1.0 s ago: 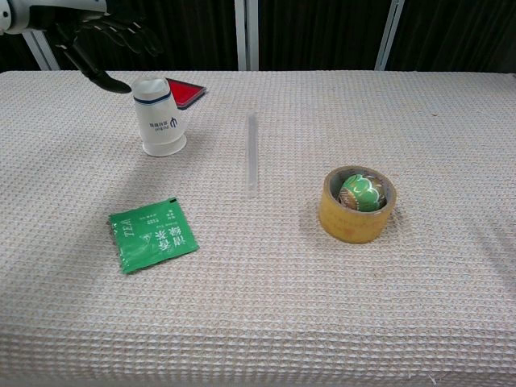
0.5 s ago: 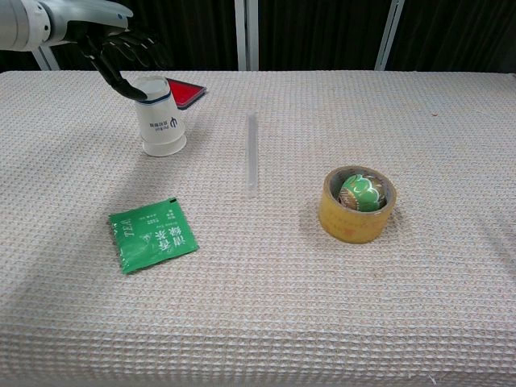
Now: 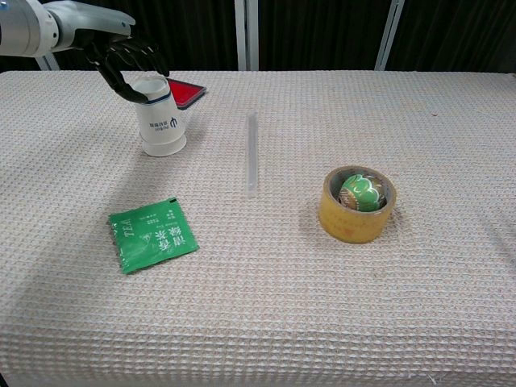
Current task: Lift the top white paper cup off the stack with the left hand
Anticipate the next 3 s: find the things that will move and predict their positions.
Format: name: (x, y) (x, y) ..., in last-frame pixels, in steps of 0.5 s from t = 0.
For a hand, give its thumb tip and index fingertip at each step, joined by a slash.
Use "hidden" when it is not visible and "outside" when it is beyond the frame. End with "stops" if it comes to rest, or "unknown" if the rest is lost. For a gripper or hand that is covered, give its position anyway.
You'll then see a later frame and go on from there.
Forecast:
white paper cup with blue stripe: (157, 111) (157, 108) (142, 67) (75, 53) (98, 111) (114, 121) (114, 121)
left robot hand: (146, 100)/(166, 74) (144, 95)/(162, 73) (123, 53)/(132, 26) (54, 40)/(61, 10) (83, 100)/(102, 77) (102, 110)/(119, 87) (80, 94)/(92, 56)

